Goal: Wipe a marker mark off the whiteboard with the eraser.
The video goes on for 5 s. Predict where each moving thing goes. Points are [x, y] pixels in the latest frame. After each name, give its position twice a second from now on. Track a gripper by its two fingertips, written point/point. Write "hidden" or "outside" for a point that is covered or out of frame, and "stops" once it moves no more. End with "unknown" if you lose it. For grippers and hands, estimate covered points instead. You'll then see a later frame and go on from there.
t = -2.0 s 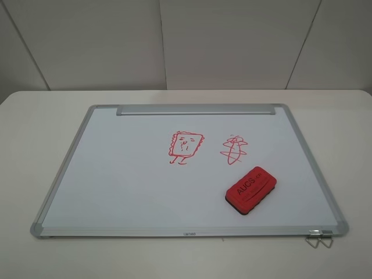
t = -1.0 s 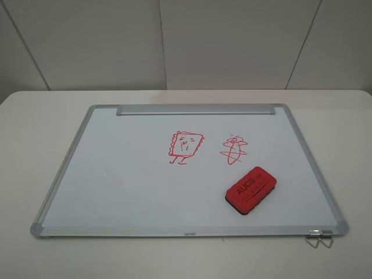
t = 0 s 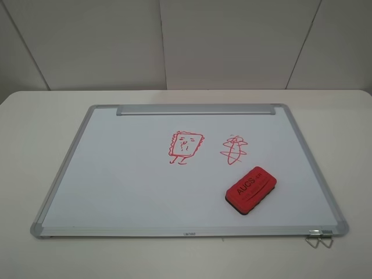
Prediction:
red whiteboard eraser: [251, 190] [251, 190] [251, 190] [251, 190] [251, 190] [251, 190] [251, 190] [251, 190] [243, 176] [234, 159] [199, 157]
black robot gripper: outside outside [302, 129]/[332, 131] [252, 148]/[298, 153] [245, 164]/[291, 181] [237, 169]/[279, 189] [236, 174]/[276, 197] [236, 180]/[274, 202] [228, 170]/[263, 184] [218, 158]/[250, 159] [184, 161]/[211, 150]

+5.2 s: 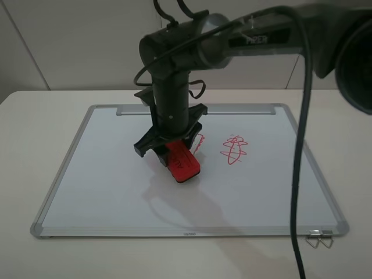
red whiteboard eraser: [180, 159] [168, 163] [173, 159] [191, 141] [204, 128] [189, 135] [165, 146] [155, 153] [197, 129] [204, 126] [178, 140]
black robot gripper: [166, 166]/[189, 150] [156, 171]/[176, 151] [161, 168]/[181, 150] [180, 148]/[199, 133] [194, 134]/[214, 121] [179, 141]/[198, 127] [155, 155]/[173, 138] [144, 163]/[163, 144] [186, 134]/[207, 122] [192, 130]/[215, 121] [166, 145]/[188, 133]

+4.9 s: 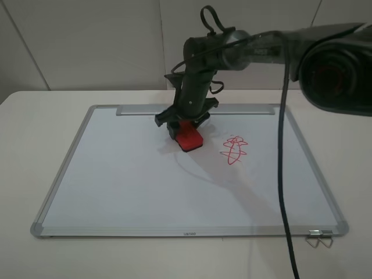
red whiteboard eraser: [185, 134] [159, 156] [191, 144] [255, 160] [303, 174] [297, 184] [300, 198] stops
black robot gripper: [173, 139]/[195, 128] [146, 164]/[169, 149] [175, 152]/[201, 139] [238, 164]/[268, 156] [284, 175]/[318, 172] [279, 183]/[313, 180] [281, 198]/[316, 195] [287, 184]/[328, 182] [297, 157]/[348, 155] outside outside

